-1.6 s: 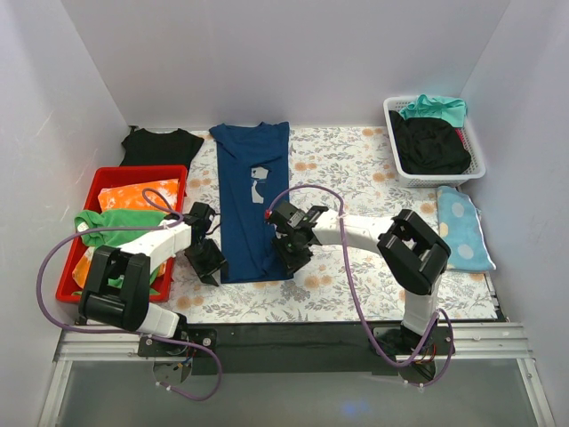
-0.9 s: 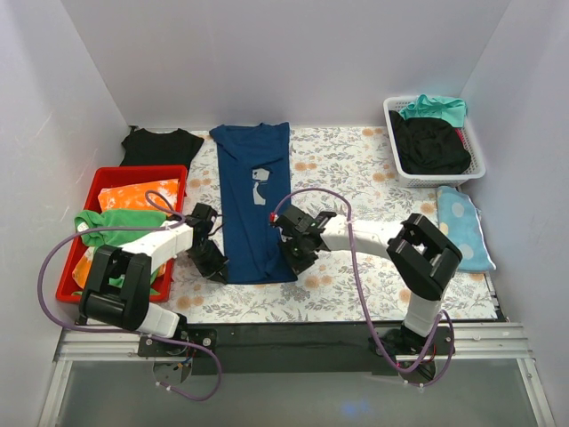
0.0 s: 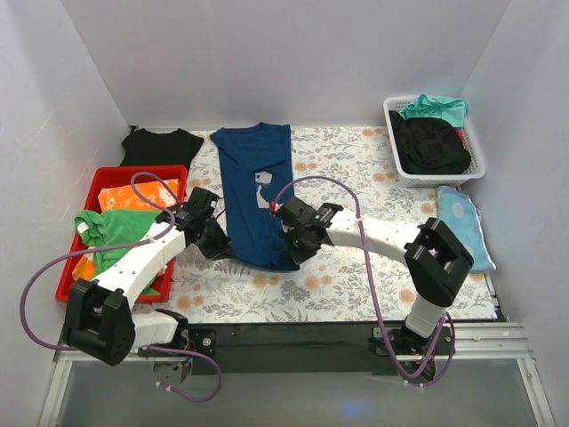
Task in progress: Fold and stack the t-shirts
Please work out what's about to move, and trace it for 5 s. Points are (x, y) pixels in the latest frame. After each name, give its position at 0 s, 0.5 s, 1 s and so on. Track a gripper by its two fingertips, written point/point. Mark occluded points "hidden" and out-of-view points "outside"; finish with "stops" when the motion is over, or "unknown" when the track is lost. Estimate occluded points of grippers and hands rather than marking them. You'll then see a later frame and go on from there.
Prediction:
navy blue t-shirt: (257, 196) (258, 189) (258, 182) (259, 175) stops
robot's left gripper: (231, 255)/(232, 254) (232, 216)/(233, 215) (229, 193)/(231, 192) (228, 187)/(231, 185) (228, 165)/(234, 161) (233, 205)/(234, 204) (236, 195)/(238, 195) (237, 170)/(239, 169) (222, 187)/(232, 182) (218, 216)/(230, 209) (226, 219)/(234, 213)
robot's right gripper: (296, 262)/(296, 262) (294, 201)/(294, 201) (294, 184)/(294, 184) (288, 181)/(292, 180) (296, 152)/(303, 152) (287, 189)/(291, 189) (284, 187)/(288, 187) (279, 156)/(284, 156) (291, 169)/(300, 167) (294, 208)/(302, 206) (290, 218)/(298, 217)

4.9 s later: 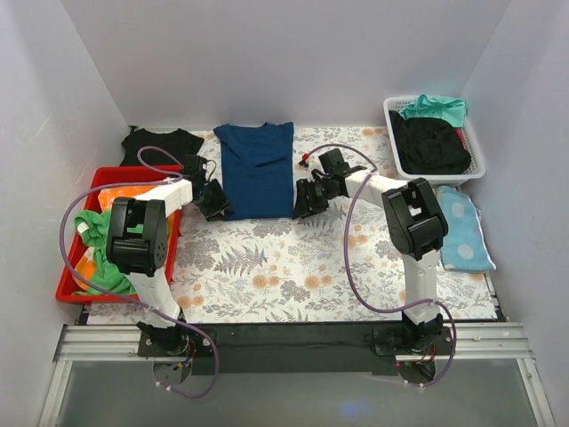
navy blue t-shirt: (257, 171) (257, 178) (256, 184) (261, 207) (266, 225) (265, 220) (265, 211) (266, 208) (266, 207) (265, 207) (262, 204)
robot's left gripper: (225, 218)/(234, 212) (226, 220)/(235, 213) (230, 229)/(232, 228) (229, 253)/(230, 252) (224, 277)/(226, 276) (222, 244)/(223, 242) (227, 200)/(229, 198) (232, 190)/(235, 187) (226, 170)/(233, 166) (236, 190)/(240, 187) (232, 189)/(236, 186)
robot's right gripper: (292, 217)/(300, 216) (284, 211)/(290, 211) (290, 219)/(290, 219) (301, 246)/(301, 246) (303, 281)/(303, 281) (294, 246)/(294, 246) (290, 200)/(290, 200) (286, 186)/(288, 186) (290, 169)/(295, 168) (279, 186)/(284, 186) (297, 177)/(301, 178)

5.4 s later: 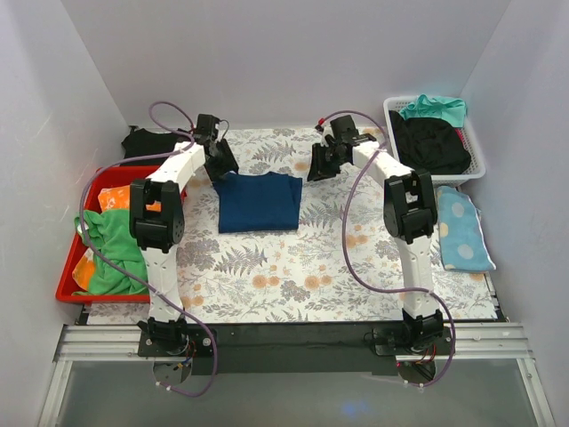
navy blue t-shirt: (260, 203) (260, 203) (260, 203) (260, 203) (260, 203) (258, 199) (243, 180) (222, 159) (200, 147) (156, 140) (145, 142)
robot's left gripper: (225, 178)/(236, 172) (206, 200)/(222, 192) (207, 203)/(222, 191) (212, 206)/(228, 196) (223, 209)/(233, 204) (229, 208)/(231, 207) (210, 165)/(212, 164) (203, 148)/(205, 148) (171, 132)/(173, 132) (116, 137)/(118, 137) (106, 153)/(128, 143)
robot's right gripper: (309, 179)/(313, 179) (319, 191)/(323, 191) (322, 208)/(325, 208) (321, 206)/(324, 206) (322, 210)/(325, 210) (322, 210)/(325, 210) (322, 209)/(324, 209) (319, 206)/(322, 206) (315, 207)/(317, 207) (302, 208)/(305, 208) (295, 207)/(297, 207)

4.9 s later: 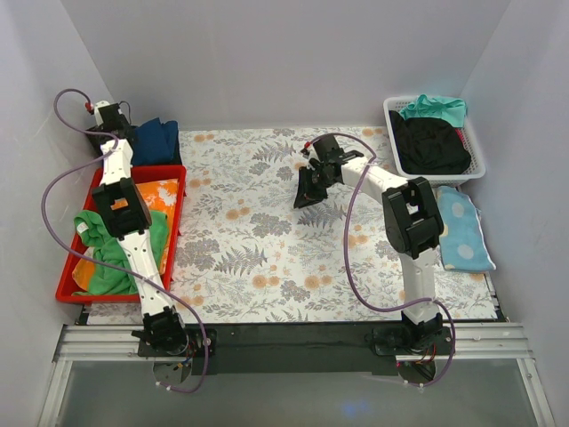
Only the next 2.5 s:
robot's left gripper: (103, 153)/(124, 143) (122, 150)/(144, 138) (168, 114)/(196, 106) (224, 155)/(253, 151) (226, 175)/(258, 172) (212, 169)/(244, 164)
robot's right gripper: (295, 206)/(297, 206) (295, 209)/(297, 209) (311, 176)/(315, 175) (334, 182)/(340, 180) (356, 181)/(364, 180) (355, 182)/(362, 182)

